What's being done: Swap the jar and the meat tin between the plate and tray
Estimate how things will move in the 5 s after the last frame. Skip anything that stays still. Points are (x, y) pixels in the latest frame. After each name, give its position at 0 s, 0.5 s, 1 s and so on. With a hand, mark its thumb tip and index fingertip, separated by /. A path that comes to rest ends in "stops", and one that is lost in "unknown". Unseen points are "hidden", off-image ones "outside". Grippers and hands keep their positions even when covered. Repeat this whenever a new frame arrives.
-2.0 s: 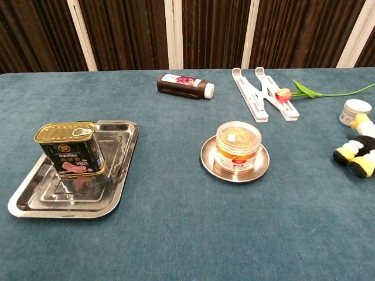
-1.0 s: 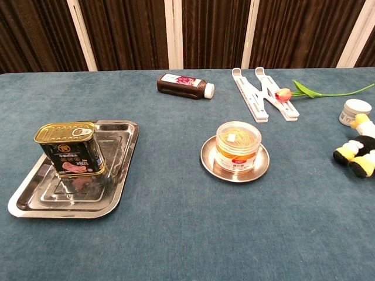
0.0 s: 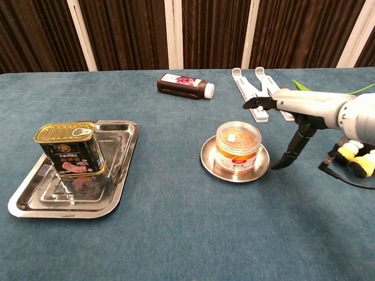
clear jar of rubber bands: (237, 148) (237, 148) (236, 148) (214, 135) (183, 135) (161, 137) (154, 137) stops
right robot hand: (272, 168)/(244, 107) (244, 169)/(221, 115) (233, 162)/(221, 125) (211, 148)/(201, 112) (178, 147)/(171, 113) (156, 149)/(149, 113) (161, 145)/(147, 101) (179, 134)/(159, 81) outside outside outside

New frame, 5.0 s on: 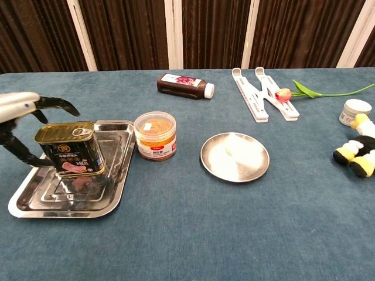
black and gold meat tin: (72, 149) (74, 151) (81, 137) (126, 125) (164, 154) (164, 164) (163, 169) stops
left robot hand: (53, 164)/(79, 115) (79, 154)/(94, 126) (87, 140)/(102, 111) (130, 126)/(149, 94) (169, 158)/(187, 127) (163, 174)/(186, 140) (161, 172)/(189, 128) (167, 117)/(186, 63) (145, 118)/(157, 71) (147, 139)/(165, 98) (151, 142)/(169, 106)

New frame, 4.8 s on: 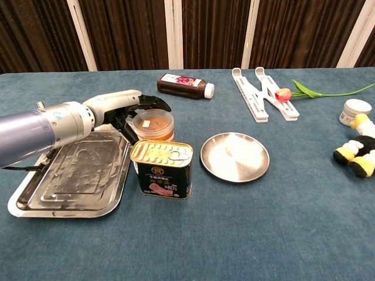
clear jar of rubber bands: (154, 133) (154, 122) (99, 98) (73, 142) (67, 155) stops
left robot hand: (146, 149)/(171, 111) (158, 131)/(168, 100) (101, 110)/(118, 73) (73, 153)/(95, 120) (60, 172)/(90, 125) outside outside outside outside outside outside
right robot hand: outside outside outside outside outside outside (329, 176)/(302, 102) (242, 180)/(222, 113) (199, 186)/(189, 131) (175, 190)/(174, 142) (171, 184)/(176, 142)

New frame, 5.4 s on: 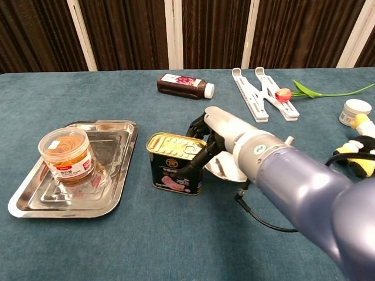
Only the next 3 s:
black and gold meat tin: (177, 163) (189, 146) (213, 125) (230, 132) (238, 141) stops
right robot hand: (176, 174)/(186, 139) (189, 155)/(198, 119) (212, 133)/(222, 100) (229, 140)/(238, 108) (243, 156)/(238, 107) (325, 148)/(311, 83) outside

